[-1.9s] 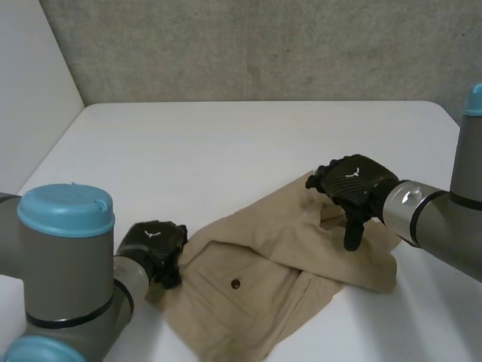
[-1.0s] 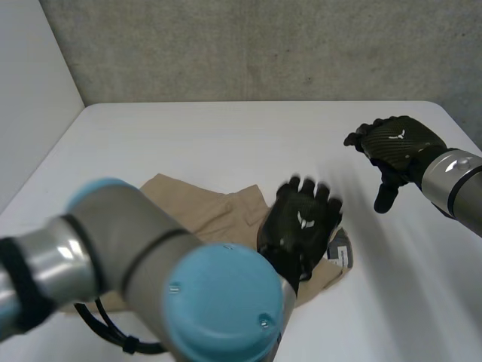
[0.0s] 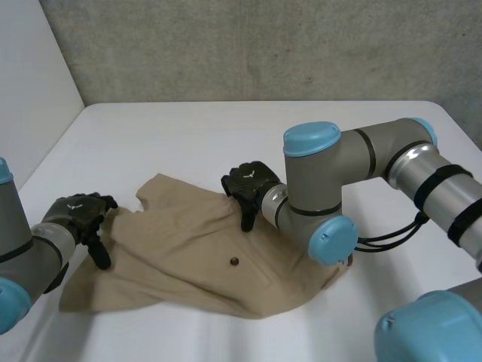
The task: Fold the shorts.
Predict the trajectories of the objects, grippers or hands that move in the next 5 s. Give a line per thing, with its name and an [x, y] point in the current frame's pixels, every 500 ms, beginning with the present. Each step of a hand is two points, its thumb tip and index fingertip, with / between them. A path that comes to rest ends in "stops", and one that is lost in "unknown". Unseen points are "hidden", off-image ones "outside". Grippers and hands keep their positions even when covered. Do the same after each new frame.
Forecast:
khaki shorts: [211, 252] [217, 246] [224, 242] [252, 119] [264, 126] [259, 190] [257, 199] [256, 204] [265, 184] [267, 220] [263, 246]
left robot hand: [105, 265]/[115, 204] [121, 247]/[133, 185] [136, 221]/[146, 177] outside [180, 252]/[197, 207] [173, 261]/[191, 214] [162, 275]/[180, 226] [158, 284]/[177, 237] [144, 243]/[161, 196] [129, 291]/[152, 238] [152, 267]/[180, 198]
right robot hand: [246, 228]/[225, 186] [281, 214]/[256, 176] [304, 207]/[279, 172] outside [346, 219]/[323, 182] [350, 227]/[329, 189] [355, 239]/[338, 201] [358, 244]/[344, 208] [366, 222]/[351, 186] [384, 274]/[352, 233] [401, 300]/[351, 236]

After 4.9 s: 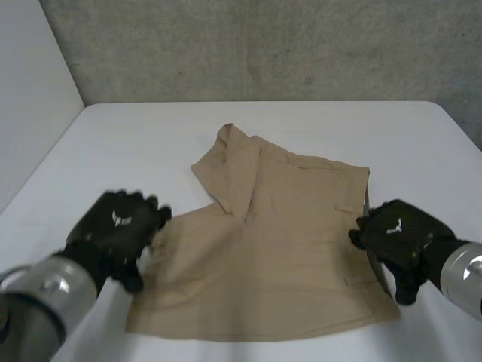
left robot hand: [138, 289]/[168, 213] [207, 180]/[227, 137] [208, 175]/[226, 138] [209, 170]/[226, 140] [213, 175]/[231, 147] [218, 181]/[236, 154] [223, 186]/[244, 158] [216, 187]/[239, 157] [190, 179]/[212, 150] [169, 202]/[190, 163] [146, 238]/[167, 176]
right robot hand: [404, 302]/[352, 237] [386, 294]/[347, 232] [390, 293]/[352, 230] [394, 292]/[358, 229] [396, 292]/[360, 229] [398, 291]/[363, 229] [399, 292]/[364, 229] [400, 292]/[365, 229] [400, 291]/[366, 228] [401, 293]/[366, 230] [384, 311]/[345, 248]

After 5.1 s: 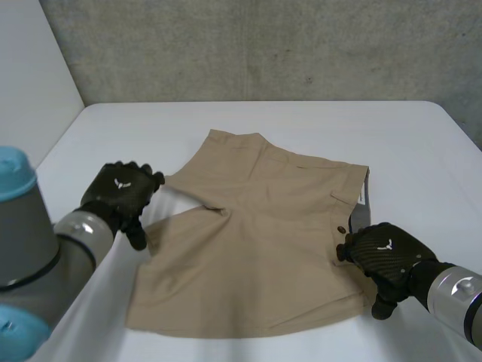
khaki shorts: [257, 239] [256, 236] [256, 234] [258, 228] [261, 265] [263, 233] [267, 217] [273, 210] [282, 213] [291, 216] [283, 221]
left robot hand: [141, 247]/[162, 179] [142, 299]/[163, 235] [144, 352]/[164, 290] [138, 303]/[152, 256] [113, 343]/[142, 290] [165, 217]/[187, 177] [189, 158]/[210, 112] [195, 146]/[218, 80] [174, 181]/[191, 112] [154, 217]/[164, 143] [159, 207]/[169, 130]
right robot hand: [380, 315]/[340, 253] [372, 293]/[341, 242] [364, 270]/[343, 232] [367, 271]/[345, 232] [403, 358]/[359, 313] [386, 255]/[362, 221] [381, 209]/[365, 166] [383, 200]/[369, 134] [346, 208]/[328, 157] [310, 216]/[287, 181] [293, 205]/[265, 149]

